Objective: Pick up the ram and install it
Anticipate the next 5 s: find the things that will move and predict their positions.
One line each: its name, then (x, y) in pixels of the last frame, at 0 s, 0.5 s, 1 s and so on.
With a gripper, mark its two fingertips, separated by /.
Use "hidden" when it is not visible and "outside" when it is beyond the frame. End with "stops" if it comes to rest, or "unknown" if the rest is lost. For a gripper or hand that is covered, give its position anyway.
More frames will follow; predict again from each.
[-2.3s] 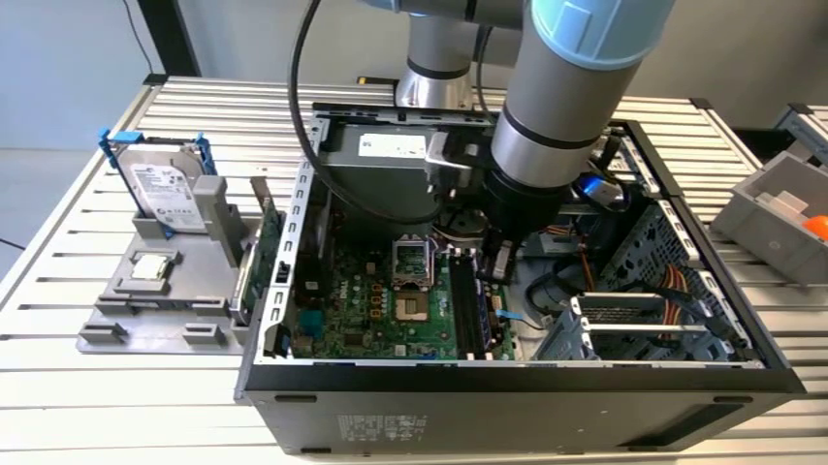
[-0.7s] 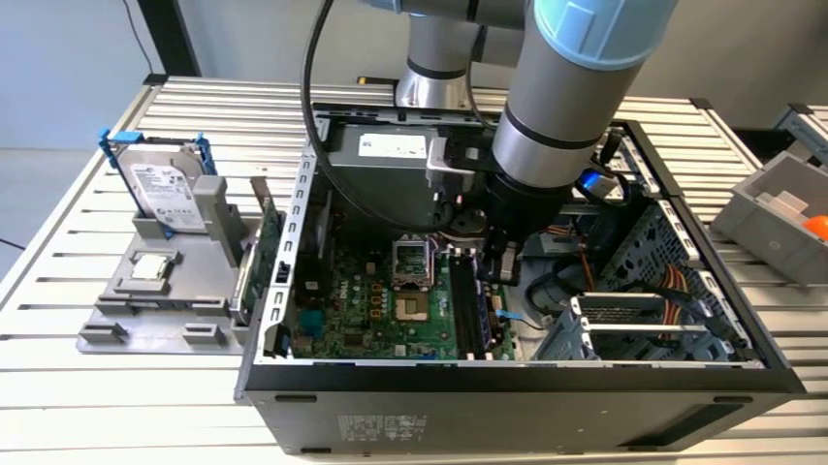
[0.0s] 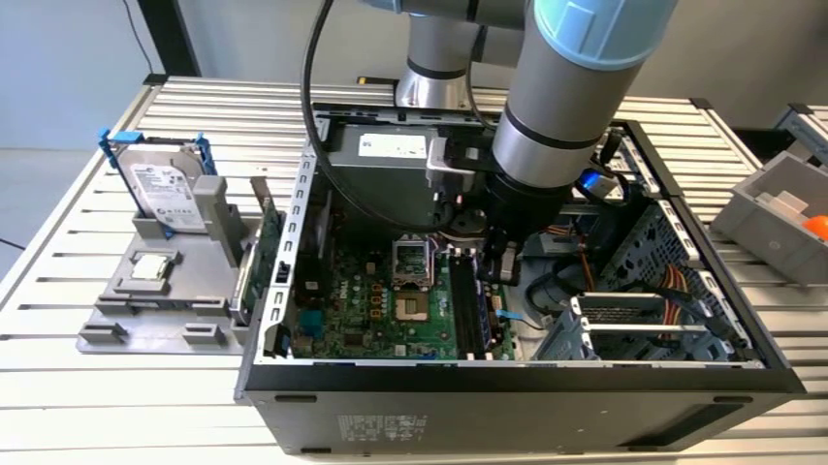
gripper: (485, 277)/(485, 277) (485, 277)/(485, 277) (485, 278)/(485, 278) (485, 280)/(485, 280) (483, 284)/(483, 284) (482, 289)/(482, 289) (481, 291)/(481, 291) (484, 281)/(484, 281) (488, 270)/(488, 270) (492, 258)/(492, 258) (493, 252)/(493, 252)

